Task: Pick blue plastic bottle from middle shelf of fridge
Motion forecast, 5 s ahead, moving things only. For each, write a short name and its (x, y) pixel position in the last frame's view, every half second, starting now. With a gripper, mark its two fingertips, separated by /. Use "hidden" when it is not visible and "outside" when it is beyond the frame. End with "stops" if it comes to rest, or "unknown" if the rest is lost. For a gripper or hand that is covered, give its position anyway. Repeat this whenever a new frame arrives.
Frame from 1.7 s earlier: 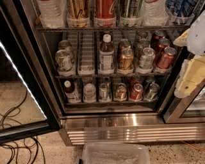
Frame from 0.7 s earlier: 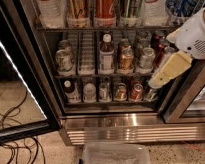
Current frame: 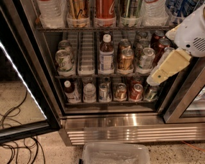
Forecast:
robot gripper with yellow fingers: (150, 83)/(166, 35) (120, 82)/(147, 37) (92, 80)/(127, 40) (73, 77)/(113, 42) (69, 81)/(110, 50) (70, 92)/(113, 66) (79, 99)/(124, 76) (84, 100)/(130, 78) (84, 98)/(131, 78) (95, 90)/(145, 73) (98, 88)/(148, 71)

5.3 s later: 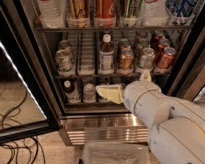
robot gripper with yellow fingers: (97, 87)/(147, 70) (92, 81)/(142, 63) (87, 73)/(135, 57) (81, 67)/(127, 53) (81, 63)/(122, 51) (81, 61)/(119, 51) (83, 62)/(118, 52) (85, 62)/(117, 52) (87, 60)/(115, 50) (89, 58)/(116, 50) (89, 57)/(116, 49)

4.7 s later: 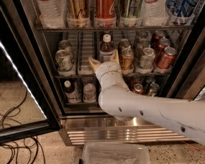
blue-labelled plastic tea bottle: (106, 54) (106, 54) (106, 54) (104, 54) (103, 54) (104, 54) (105, 54) (105, 53) (109, 51) (114, 49) (115, 49)
robot gripper with yellow fingers: (89, 58)/(116, 49) (89, 56)/(117, 48) (91, 54)/(116, 48) (93, 54)/(114, 48) (93, 54)/(112, 48) (94, 53)/(113, 49) (95, 51)/(114, 48) (96, 48)/(115, 47) (99, 43)/(119, 45) (104, 38)/(125, 43) (105, 36)/(127, 42)

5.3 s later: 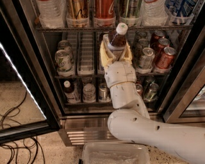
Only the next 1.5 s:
blue-labelled plastic tea bottle: (116, 48) (107, 58) (99, 68) (94, 74)
blue-labelled plastic tea bottle: (106, 48) (106, 54) stops
robot gripper with yellow fingers: (105, 36)/(127, 42) (97, 51)/(121, 53) (90, 61)/(114, 64) (86, 66)/(109, 70)

